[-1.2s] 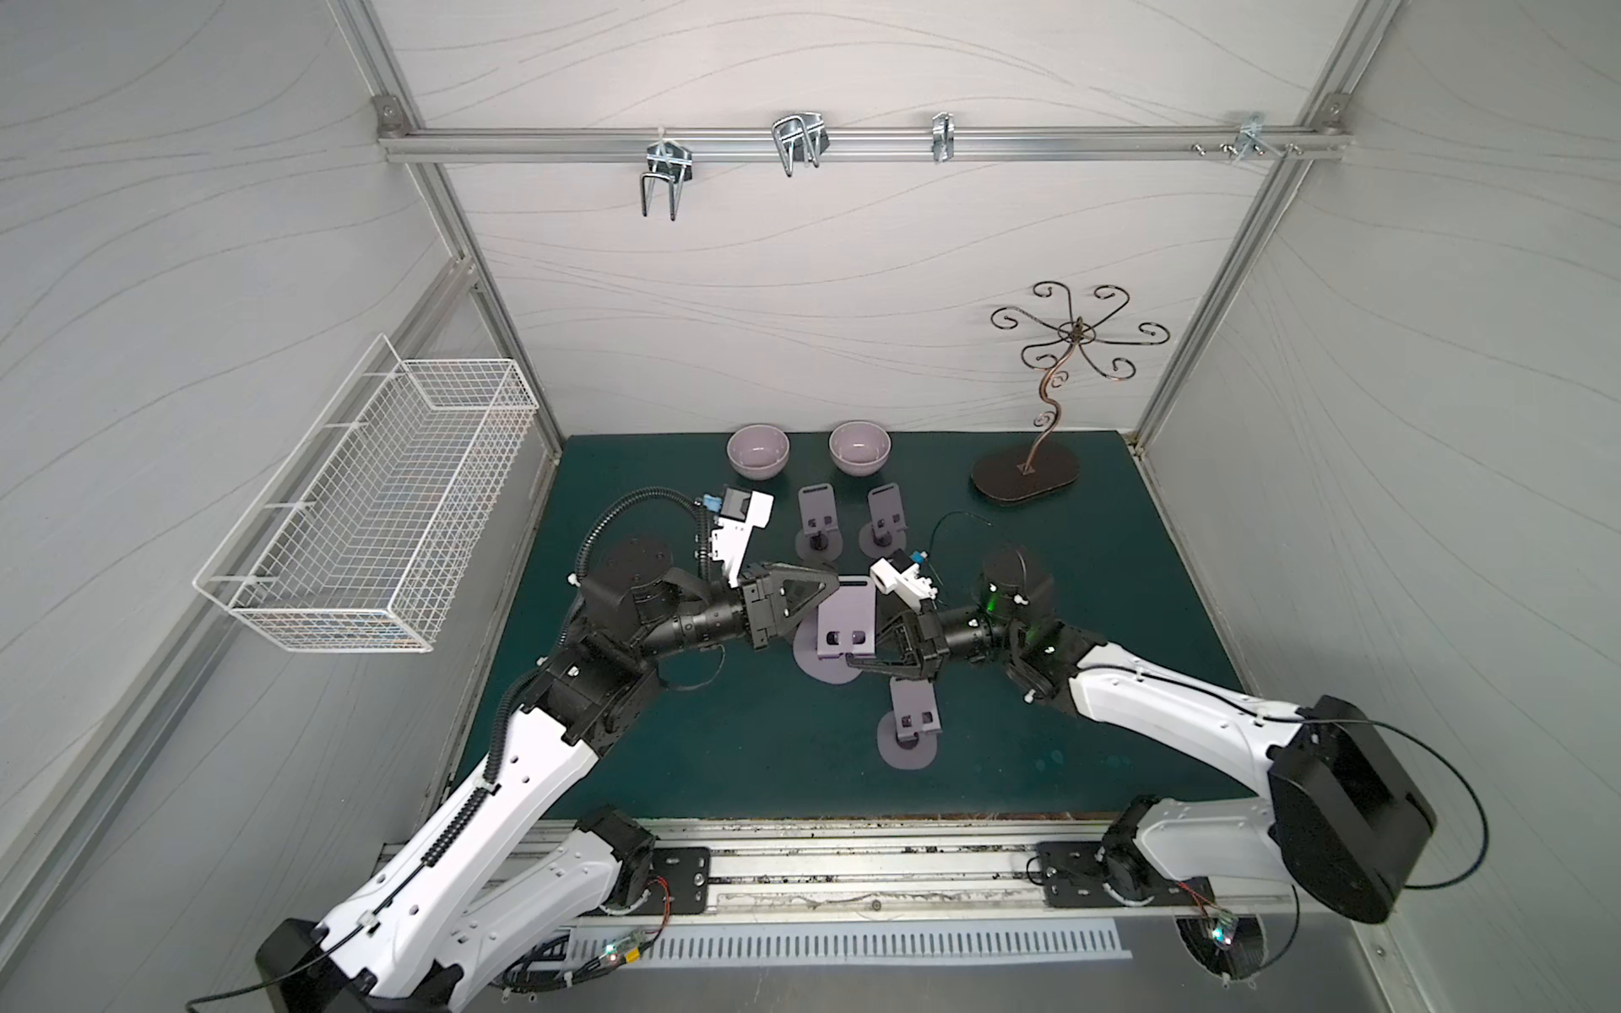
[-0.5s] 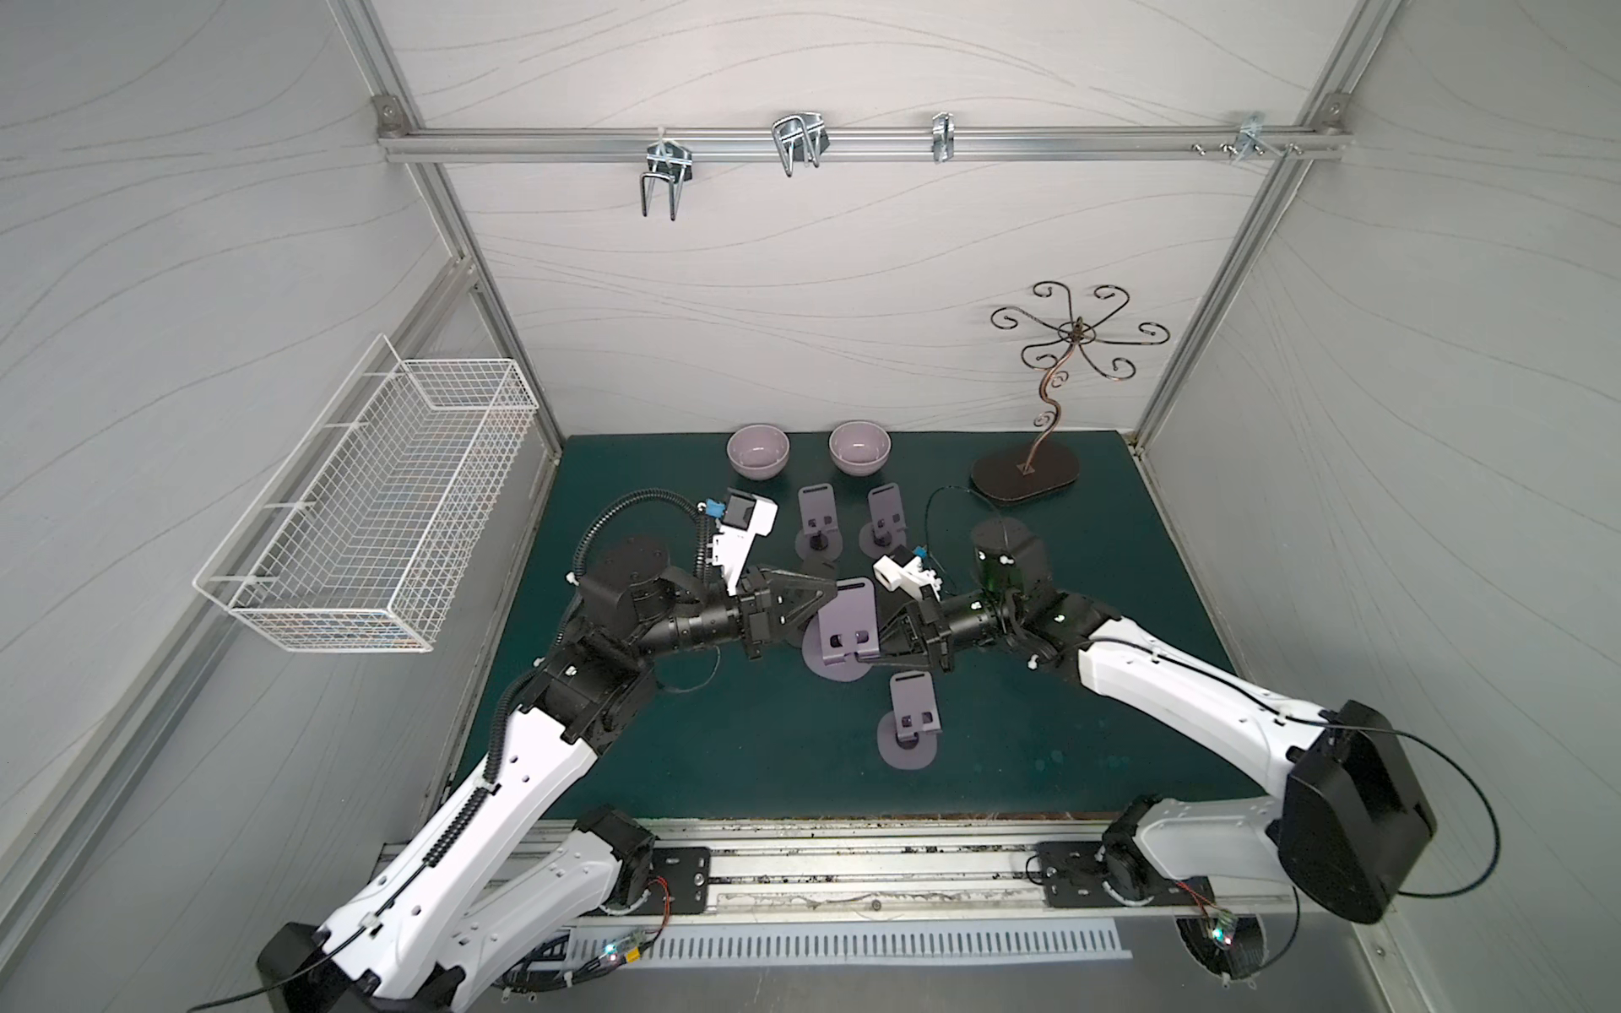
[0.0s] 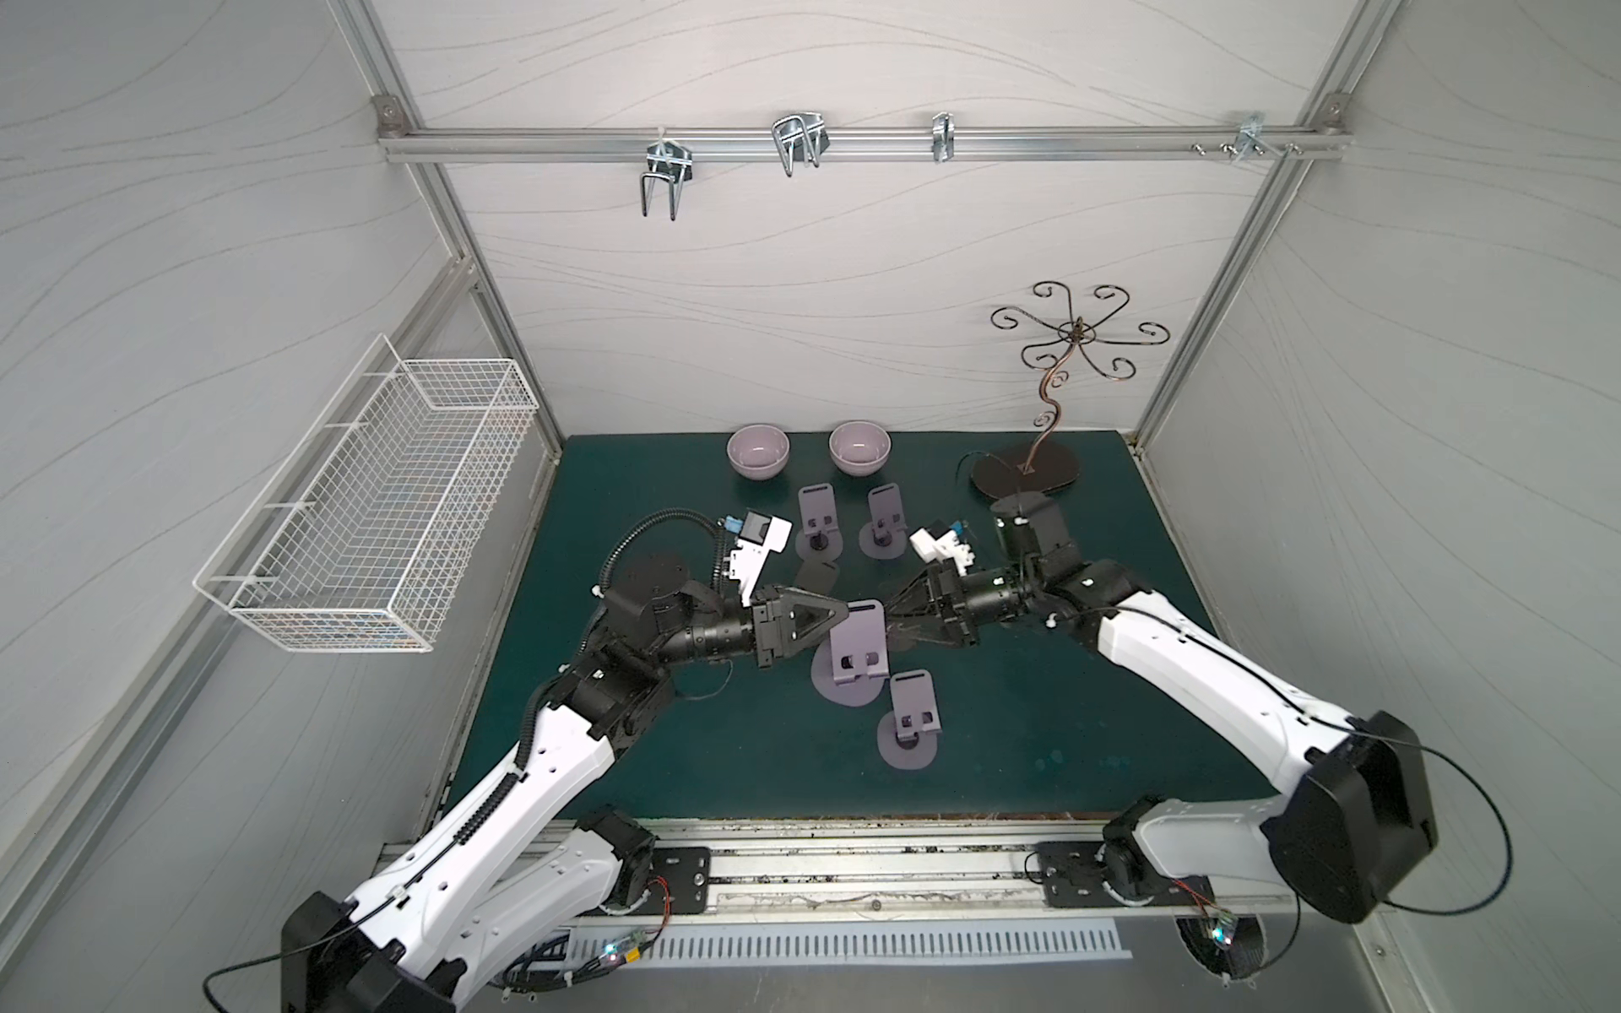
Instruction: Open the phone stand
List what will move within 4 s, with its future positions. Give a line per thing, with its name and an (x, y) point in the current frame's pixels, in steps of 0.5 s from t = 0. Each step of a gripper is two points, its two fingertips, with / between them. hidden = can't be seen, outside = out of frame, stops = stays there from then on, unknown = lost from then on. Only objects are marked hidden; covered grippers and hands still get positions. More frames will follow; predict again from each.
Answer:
purple phone stand: (851, 656) (847, 685) (844, 704) (837, 708) (823, 719) stops
left gripper: (851, 608)/(846, 618) (851, 637)/(844, 649) (853, 657)/(845, 670) (851, 664)/(841, 676) (838, 666)/(828, 681) (816, 641)/(808, 658) (729, 599)/(730, 629) (704, 596)/(704, 623) (700, 594)/(700, 619)
right gripper: (884, 626)/(881, 608) (942, 642)/(937, 622) (964, 642)/(958, 625) (961, 635)/(956, 620) (960, 633)/(952, 618) (995, 618)/(988, 603) (1021, 652)/(1013, 618) (1048, 636)/(1044, 604) (1037, 629)/(1035, 600)

